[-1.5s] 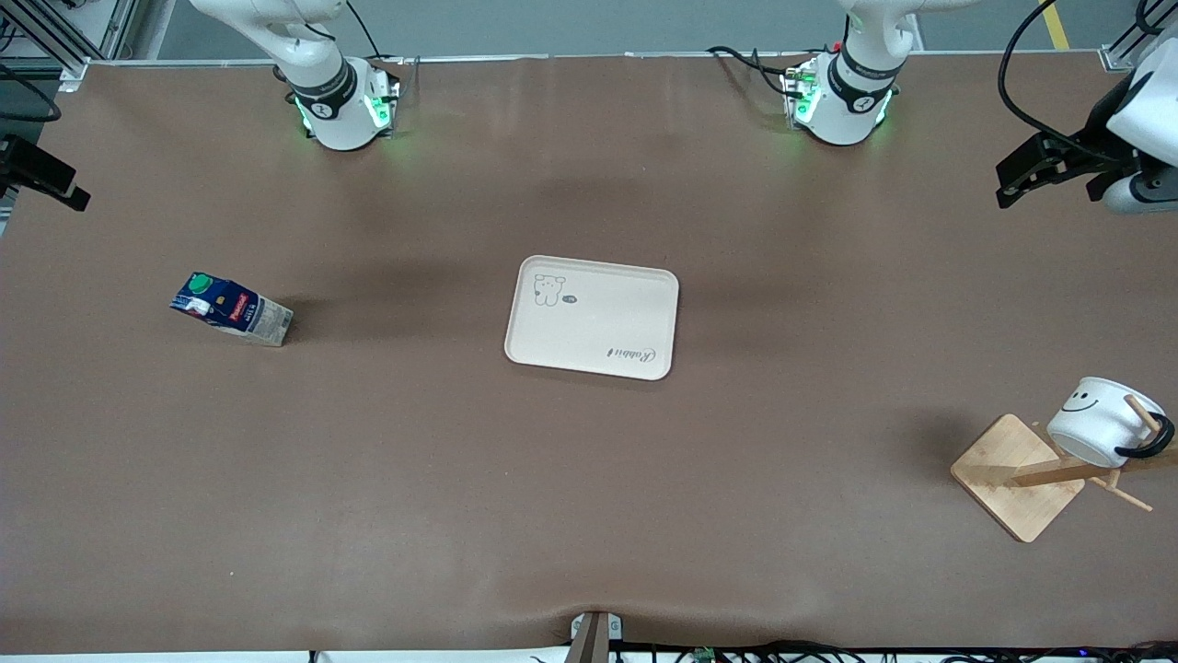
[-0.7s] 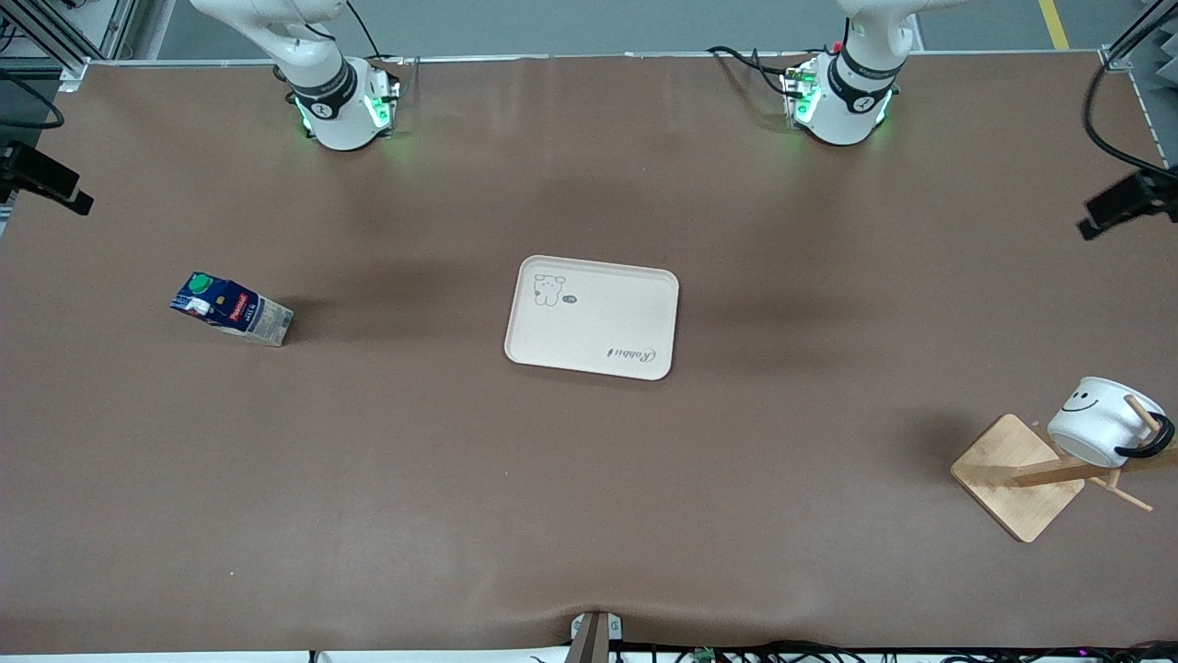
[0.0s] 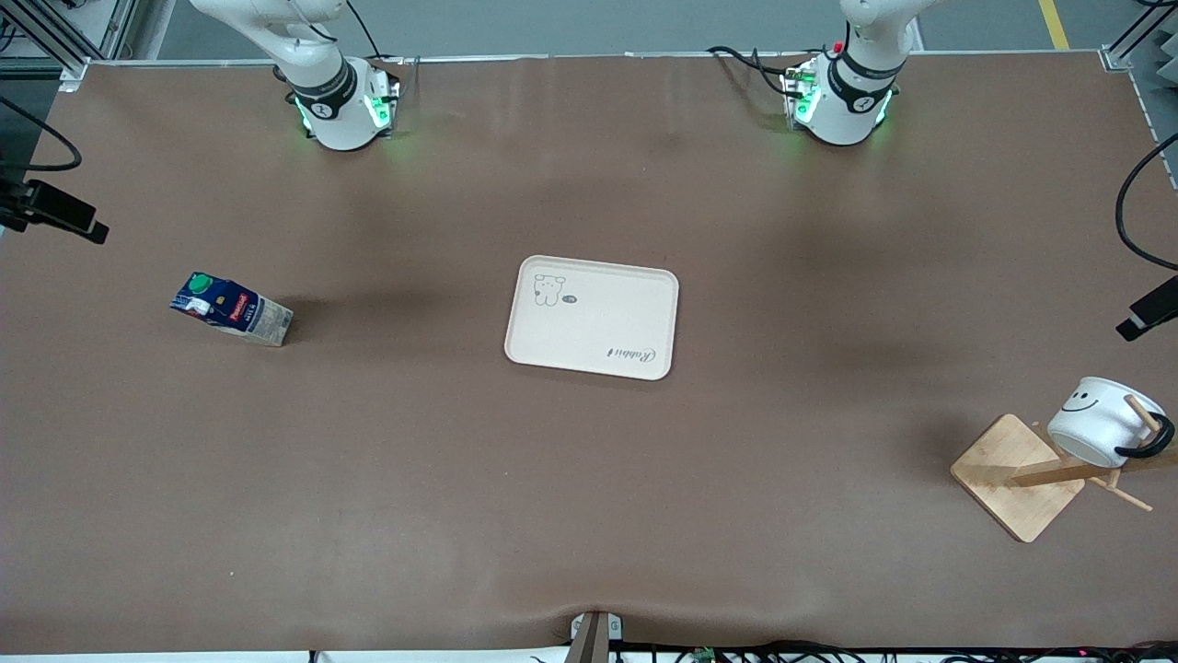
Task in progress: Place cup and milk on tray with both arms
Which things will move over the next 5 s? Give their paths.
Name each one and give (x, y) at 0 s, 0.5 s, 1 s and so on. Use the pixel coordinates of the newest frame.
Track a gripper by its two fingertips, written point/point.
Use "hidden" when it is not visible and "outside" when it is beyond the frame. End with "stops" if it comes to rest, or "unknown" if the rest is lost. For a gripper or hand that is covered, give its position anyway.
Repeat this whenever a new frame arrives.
white smiley mug: (1106, 422) (1106, 422) (1106, 422) (1106, 422) (1103, 420) (1099, 418) (1095, 416) (1071, 385) (1025, 349) (889, 323) (788, 292)
robot's left gripper: (1124, 335)/(1176, 321) (1086, 368)/(1139, 370) (1081, 389)/(1132, 394) (1071, 397)/(1108, 403) (1072, 402)/(1093, 406) (1072, 406)/(1078, 407) (1064, 397)/(1069, 398) (1043, 363)/(1048, 365) (1000, 326)/(1005, 327) (867, 304)/(873, 303) (742, 270)/(747, 270)
robot's right gripper: (30, 225)/(103, 236) (30, 226)/(103, 237) (28, 235)/(101, 246) (29, 237)/(101, 248) (31, 238)/(103, 250) (54, 260)/(124, 271) (78, 277)/(145, 283) (99, 290)/(159, 299) (120, 299)/(178, 307) (140, 316)/(194, 324) (146, 284)/(200, 292)

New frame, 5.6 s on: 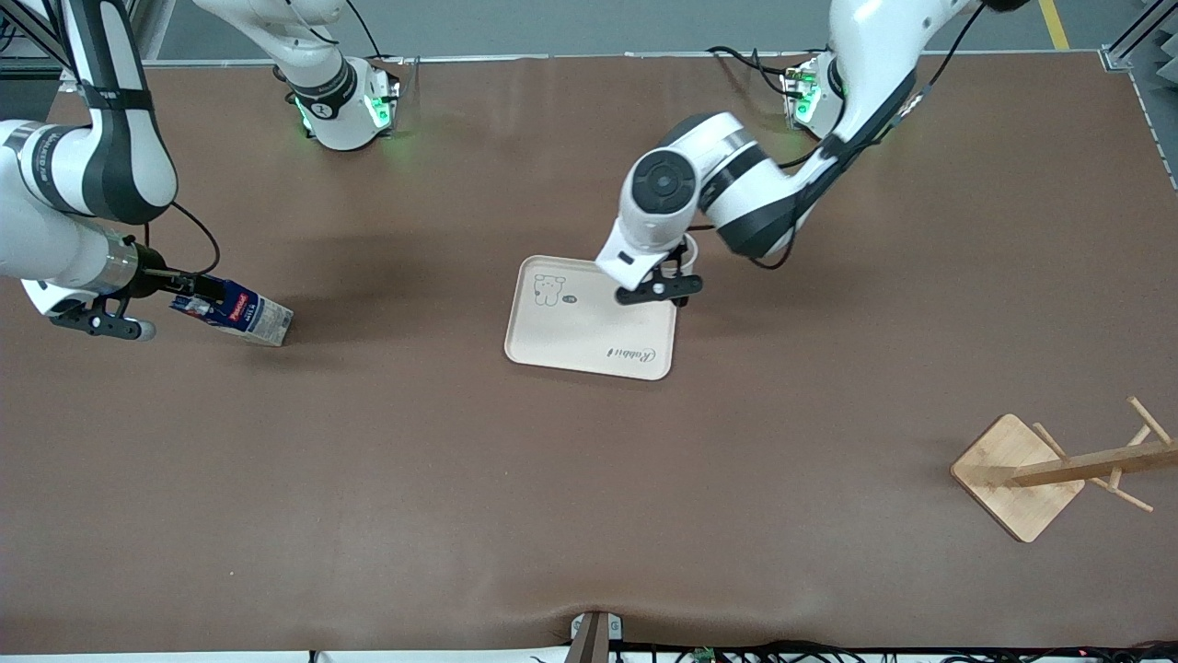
white smiley mug: (668, 254) (653, 281) stops
blue milk carton: (234, 309) (235, 304) (241, 293) (296, 288) (391, 280) (497, 265) (545, 279) stops
robot's left gripper: (639, 260)/(644, 260) (622, 274)/(626, 274) (623, 276)/(628, 276) (606, 292)/(639, 286) (611, 317)/(663, 305) (756, 354)/(817, 338) (923, 370)/(992, 356) (1028, 314)/(1111, 304) (1039, 277)/(1128, 268) (1019, 246)/(1105, 242) (989, 207)/(1069, 206)
robot's right gripper: (168, 283)/(219, 293) (191, 278)/(222, 284) (195, 268)/(225, 271) (249, 255)/(282, 257) (361, 240)/(392, 242) (480, 232)/(508, 239) (532, 248)/(559, 255) (540, 250)/(566, 256) (529, 254)/(567, 264) (503, 242)/(558, 259) (479, 247)/(540, 263)

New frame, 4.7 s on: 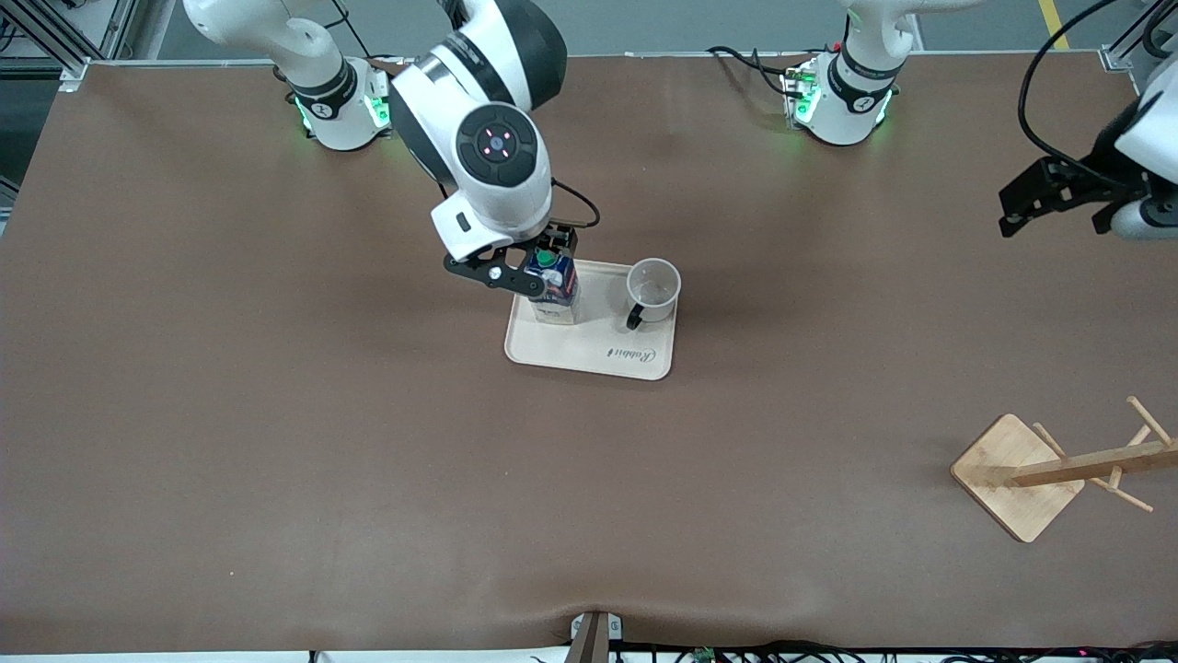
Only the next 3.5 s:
robot's left gripper: (1007, 231)/(1091, 228) (989, 197)/(1067, 195) (990, 187)/(1069, 186) (979, 201)/(1060, 200) (982, 202)/(1063, 200) stops
robot's right gripper: (495, 234)/(552, 251) (446, 261)/(508, 280) (325, 250)/(395, 267) (99, 276)/(180, 271) (83, 255)/(159, 247) (57, 255)/(135, 245) stops

